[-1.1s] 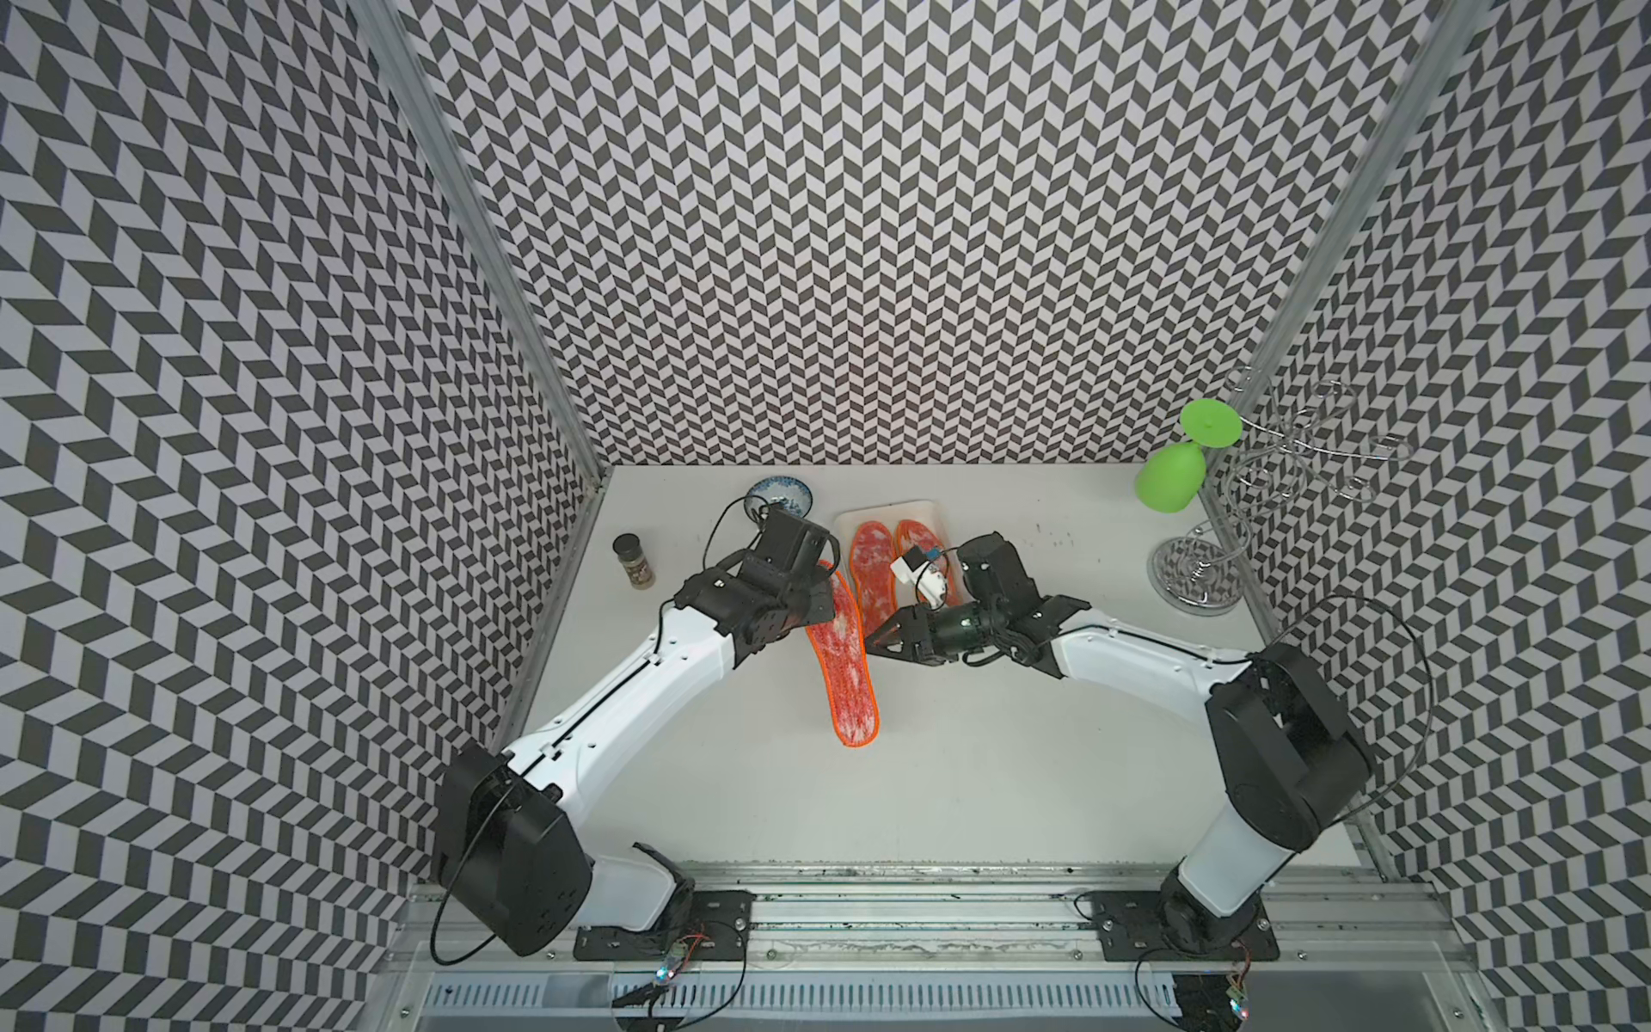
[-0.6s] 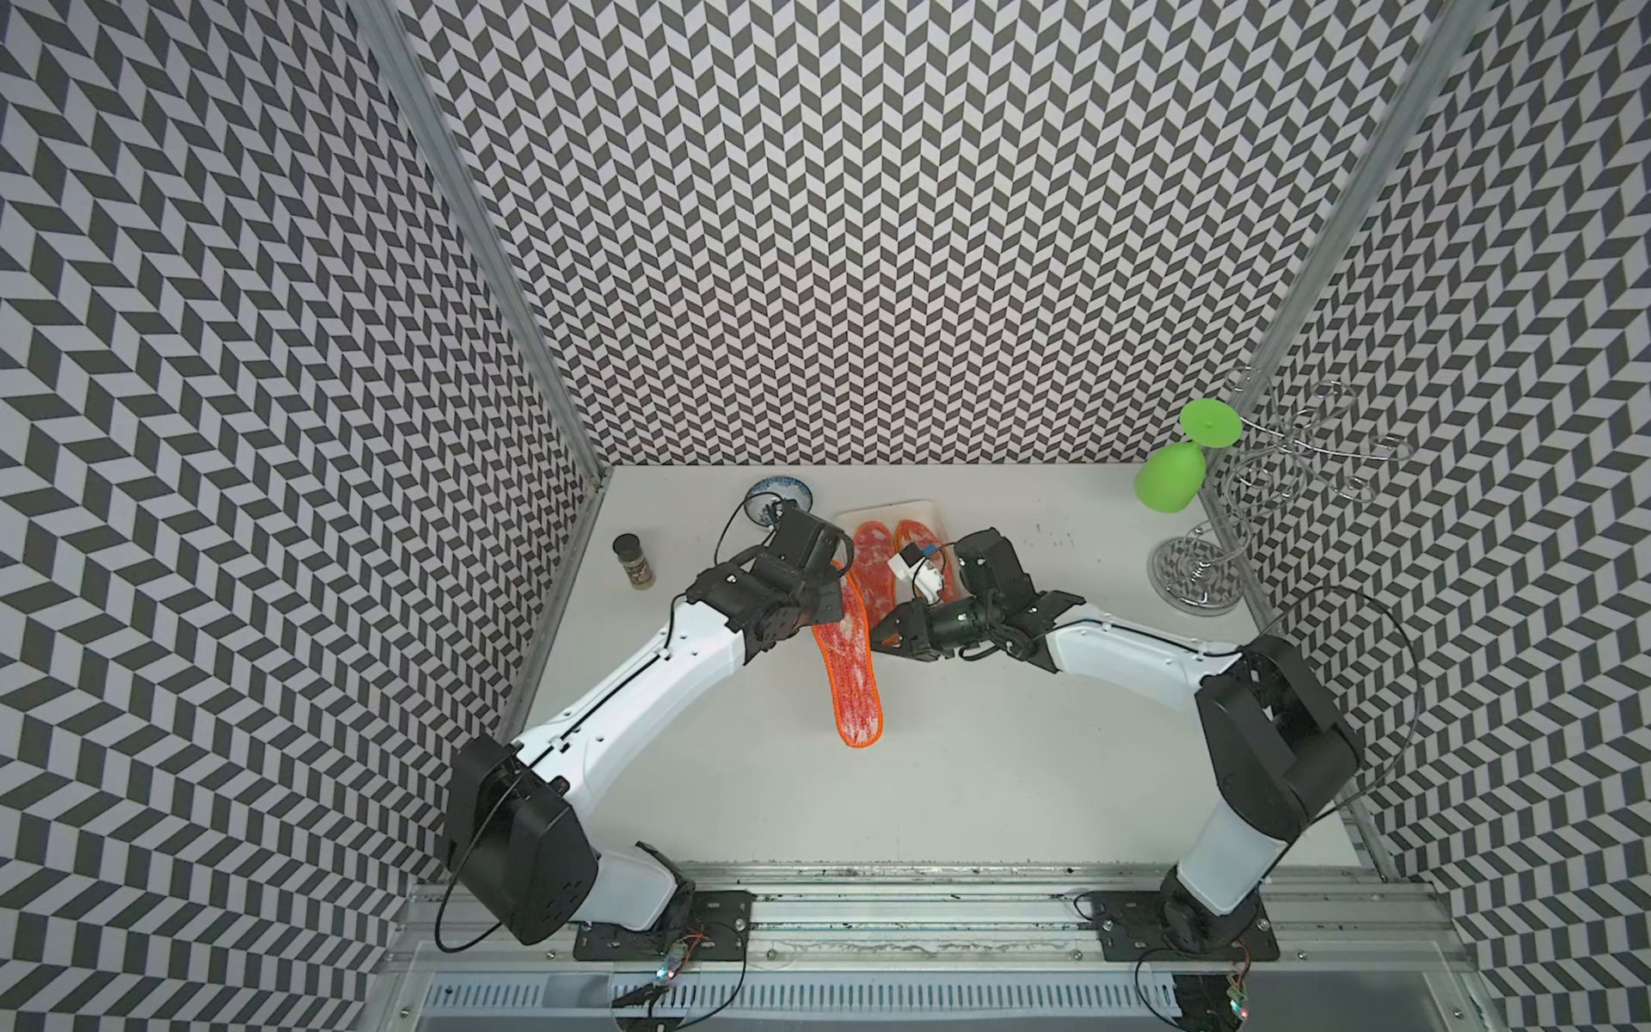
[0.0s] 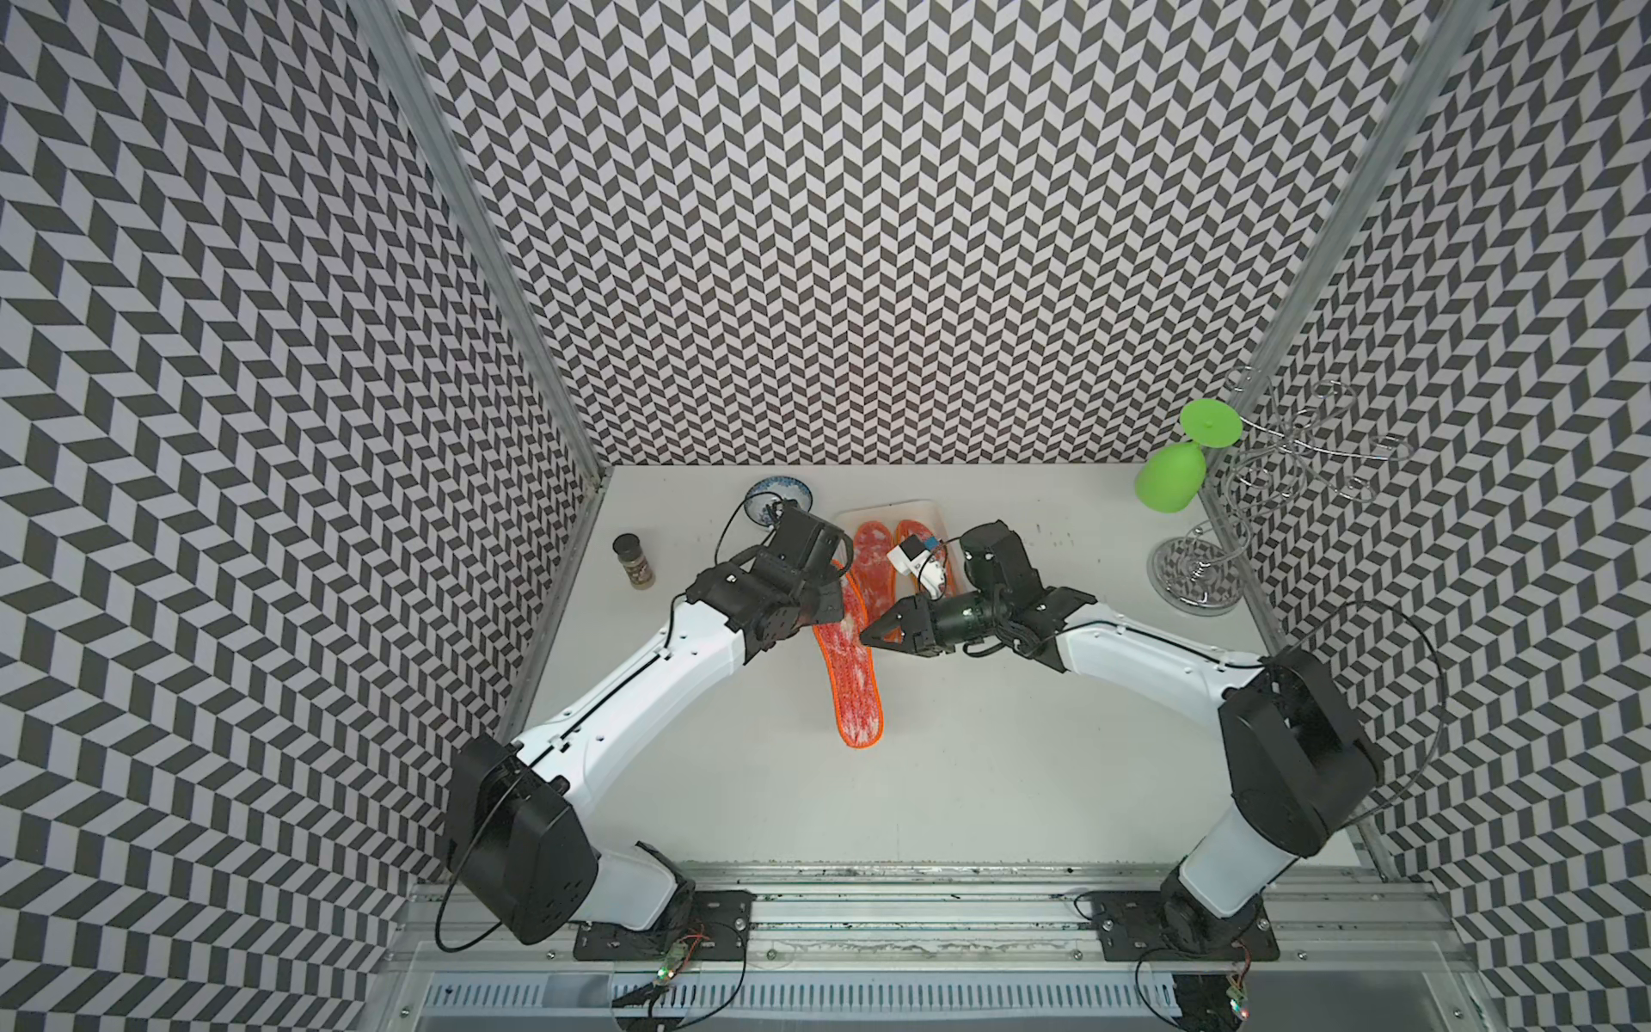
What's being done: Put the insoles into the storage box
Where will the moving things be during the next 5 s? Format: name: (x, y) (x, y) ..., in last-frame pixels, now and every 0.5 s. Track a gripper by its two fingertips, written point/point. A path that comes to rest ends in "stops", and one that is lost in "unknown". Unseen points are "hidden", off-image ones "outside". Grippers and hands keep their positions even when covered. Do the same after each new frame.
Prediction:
orange-red insole: (849, 660) (851, 663) (864, 599) (864, 593) (877, 591) (936, 560) (936, 568) stops
left gripper: (838, 611)/(833, 622) (838, 617)/(833, 627) (859, 606)/(849, 627) (862, 591)/(859, 601) (875, 586)/(872, 596) (934, 555)/(929, 565) (936, 562)/(931, 573) stops
right gripper: (859, 635)/(864, 645) (859, 635)/(864, 645) (877, 586)/(880, 593) (882, 583)/(885, 588) (954, 544)/(960, 555) (985, 547)/(988, 557) stops

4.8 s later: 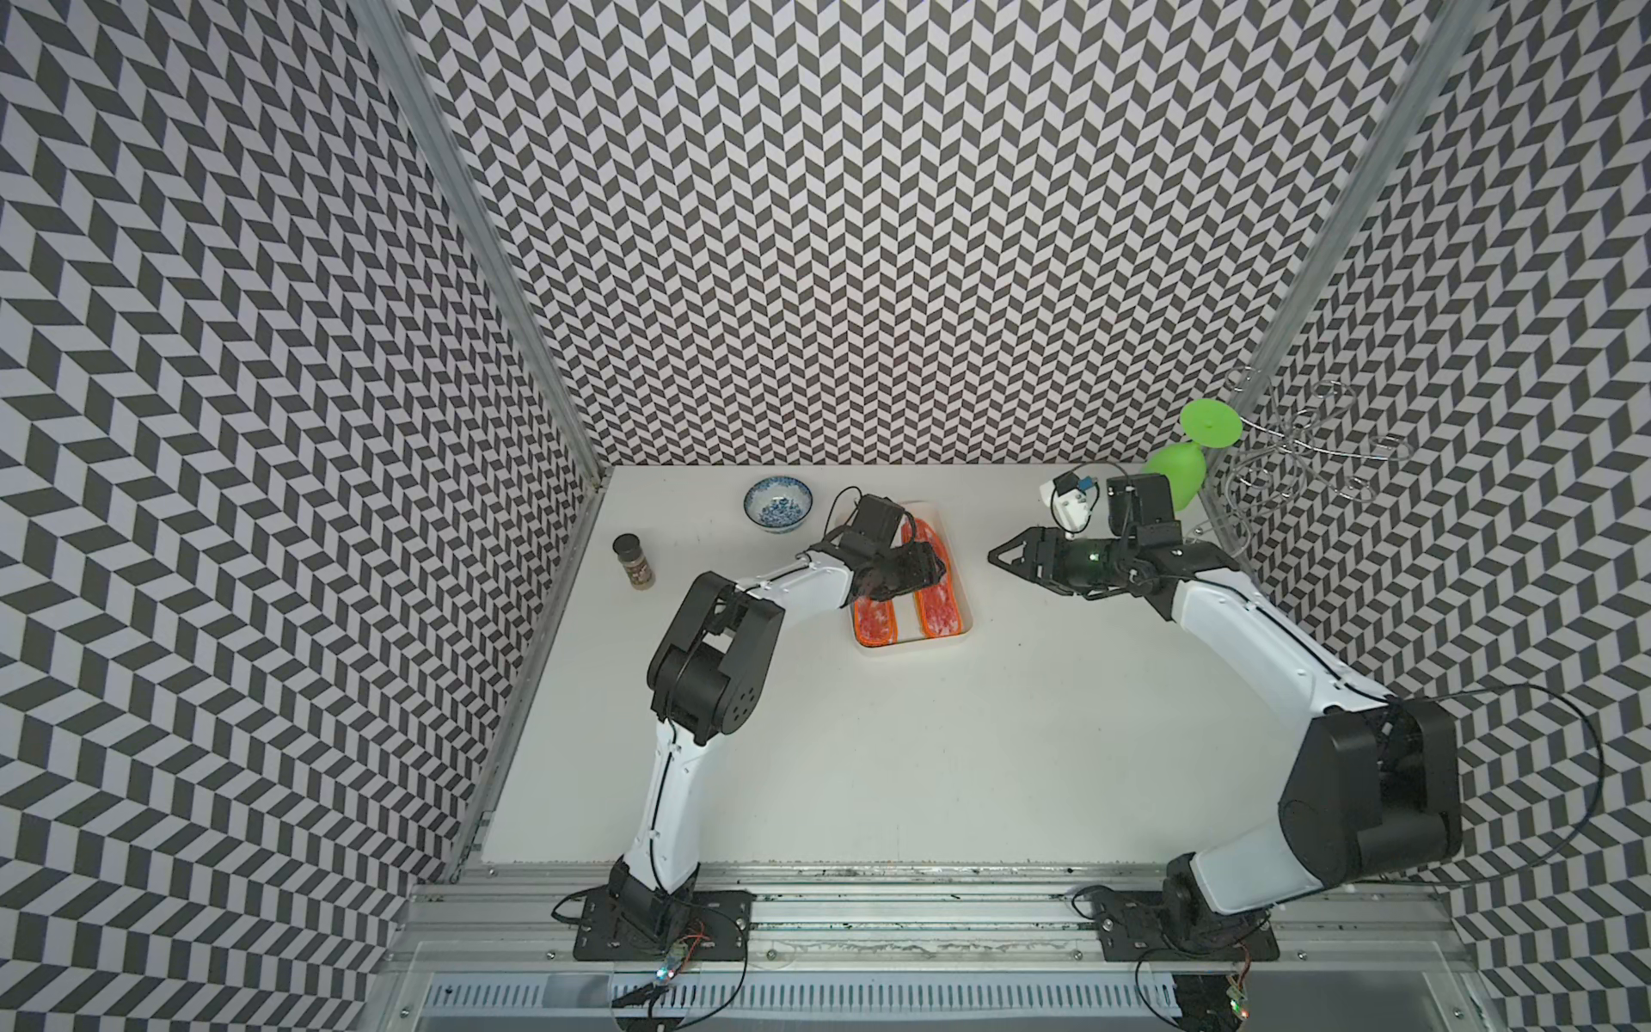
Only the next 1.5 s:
left gripper: (944, 562)/(936, 578) (925, 556)/(917, 584) (825, 563)/(825, 601) (746, 570)/(751, 614)
right gripper: (988, 552)/(991, 562) (990, 548)/(995, 560) (1038, 554)/(1036, 584) (1078, 560)/(1071, 604)

